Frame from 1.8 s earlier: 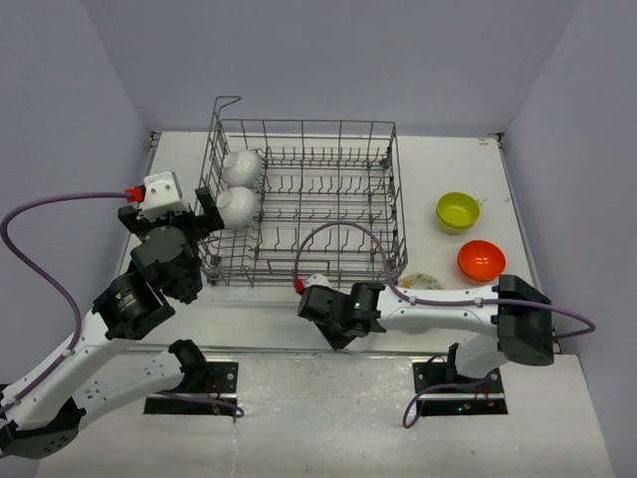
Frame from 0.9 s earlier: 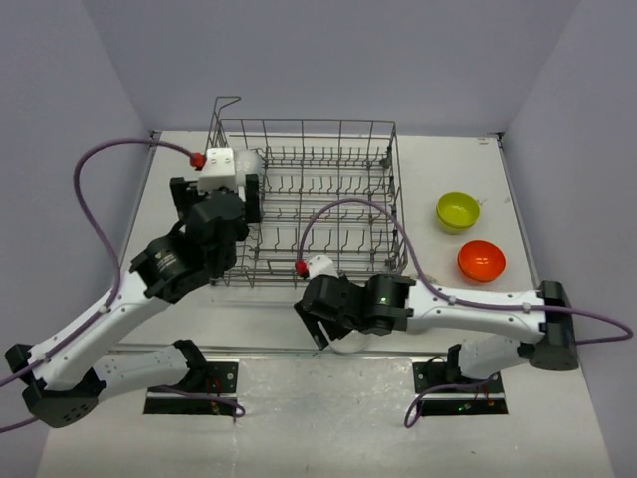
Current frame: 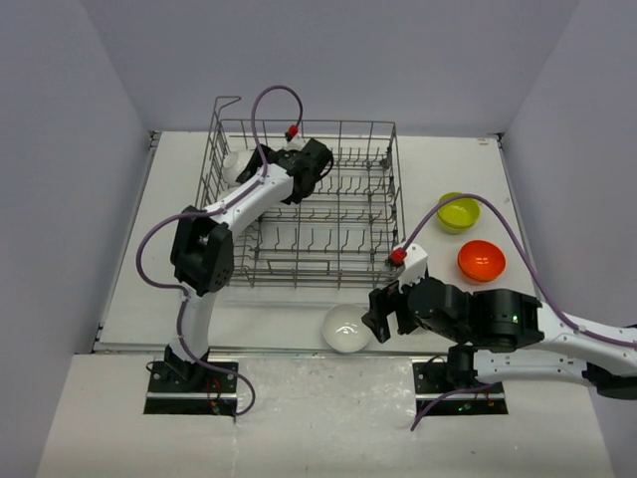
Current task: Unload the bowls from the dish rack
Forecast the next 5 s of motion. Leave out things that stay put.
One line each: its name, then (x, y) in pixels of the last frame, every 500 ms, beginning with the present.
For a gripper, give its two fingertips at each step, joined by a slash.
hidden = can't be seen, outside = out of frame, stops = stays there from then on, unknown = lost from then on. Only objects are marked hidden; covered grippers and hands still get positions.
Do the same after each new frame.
robot's left gripper: (239, 180)/(266, 193) (235, 186)/(260, 200) (232, 188)/(256, 202) (227, 187)/(250, 202) (225, 187)/(247, 202) (226, 188)/(244, 200) (230, 191)/(241, 198) (231, 189)/(236, 193) (232, 188)/(233, 189) (229, 188)/(231, 189) (221, 195)/(223, 196)
robot's right gripper: (363, 317)/(394, 297) (362, 319)/(391, 297) (356, 317)/(386, 294) (353, 314)/(382, 290) (350, 315)/(378, 291) (348, 316)/(376, 291) (347, 318)/(374, 293) (346, 318)/(373, 293) stops

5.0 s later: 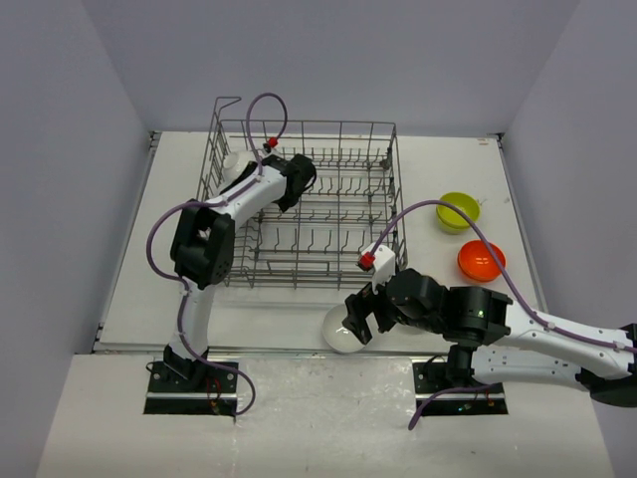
white bowl: (235, 202) (234, 201) (239, 189) (273, 167) (309, 175) (320, 192) (326, 205) (331, 260) (348, 301) (352, 320) (348, 324)
robot's left gripper: (221, 194)/(223, 196) (220, 194)/(220, 194) (224, 173)/(224, 173) (258, 156)/(258, 156) (281, 160)/(281, 160) (293, 186)/(293, 186) (268, 174)/(309, 184) (263, 207)/(301, 224) (207, 183)/(253, 185) (202, 186)/(248, 187) (205, 190)/(251, 192)
robot's right gripper: (344, 322)/(370, 296) (343, 322)/(369, 296) (342, 322)/(369, 296) (349, 292)/(378, 272) (334, 205)/(372, 195) (333, 200)/(345, 198) (345, 204)/(347, 204) (340, 251)/(342, 250) (370, 300)/(372, 299) (371, 316)/(373, 315) (363, 317)/(365, 316)

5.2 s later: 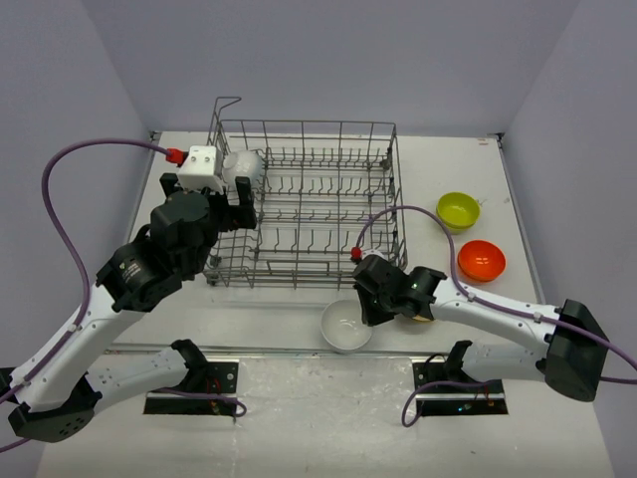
robot's left gripper: (205, 190)/(251, 193) (212, 190)/(257, 194) (218, 191)/(262, 196) (226, 192)/(269, 198) (249, 176)/(289, 183) (250, 143)/(280, 156) (246, 147)/(271, 162) (240, 149)/(263, 165) (238, 153)/(259, 169) (235, 155)/(253, 168) (235, 151)/(254, 165)
robot's right gripper: (364, 320)/(366, 319) (352, 319)/(370, 314) (364, 314)/(376, 310) (367, 314)/(371, 313) (365, 306)/(381, 302) (379, 295)/(397, 289) (375, 301)/(393, 293) (368, 300)/(386, 291) (367, 300)/(385, 290) stops

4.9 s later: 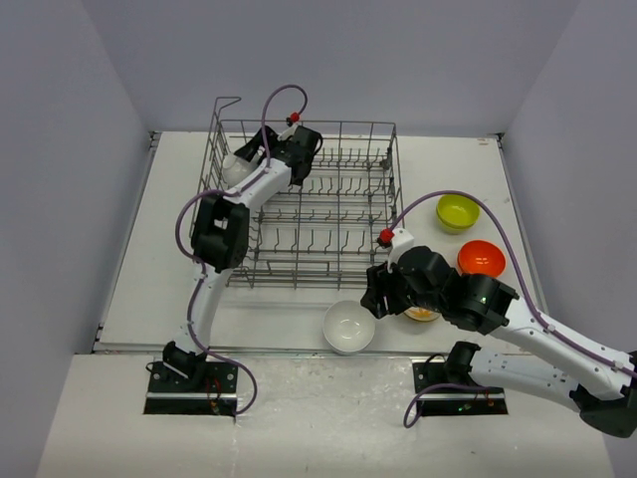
white bowl: (241, 170) (241, 167) (241, 167) (241, 164) (242, 162) (244, 163) (252, 143) (289, 126) (317, 144) (320, 171) (328, 191)
robot's left gripper: (236, 153)/(254, 167) (235, 150)/(252, 161) (235, 156)/(247, 164) (236, 156)/(243, 161) (232, 156)/(232, 156) (231, 156)/(231, 156) (240, 133)/(240, 133) (275, 107)/(275, 107) (290, 138)/(290, 138) (301, 165)/(301, 165) (288, 155)/(325, 166)
robot's right gripper: (362, 301)/(380, 291) (361, 302)/(379, 292) (360, 302)/(377, 292) (360, 303)/(377, 293) (359, 304)/(376, 294) (358, 304)/(376, 293) (358, 303)/(375, 293) (359, 266)/(378, 257) (370, 171)/(393, 168) (343, 171)/(357, 168) (355, 180)/(357, 180)

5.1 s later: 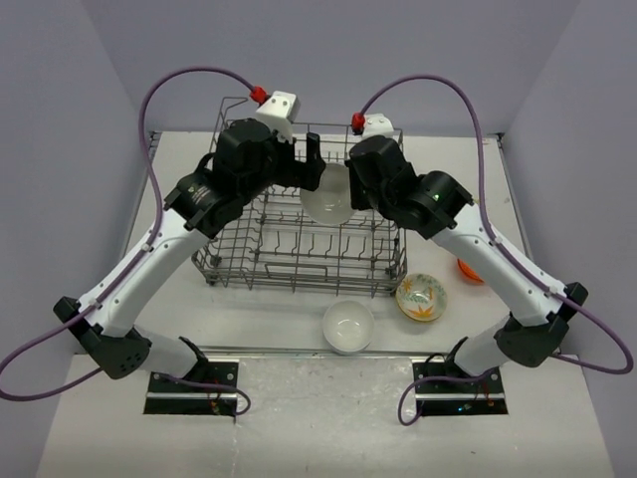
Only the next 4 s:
white bowl: (329, 194) (365, 288) (355, 324) (349, 324) stops
robot's left gripper: (284, 153)/(323, 164) (173, 171)/(220, 171) (137, 217)/(181, 214) (161, 233)/(204, 230) (162, 233)/(205, 229) (169, 233)/(211, 231) (175, 236)/(216, 232) (149, 225)/(190, 210) (105, 216)/(151, 198)
robot's right gripper: (357, 187)/(358, 186) (382, 278)/(383, 278) (371, 314)/(372, 314) (363, 317)/(364, 317) (360, 317)/(370, 315) (362, 314)/(375, 311) (370, 310)/(392, 304) (440, 205)/(485, 212) (493, 232)/(539, 240)

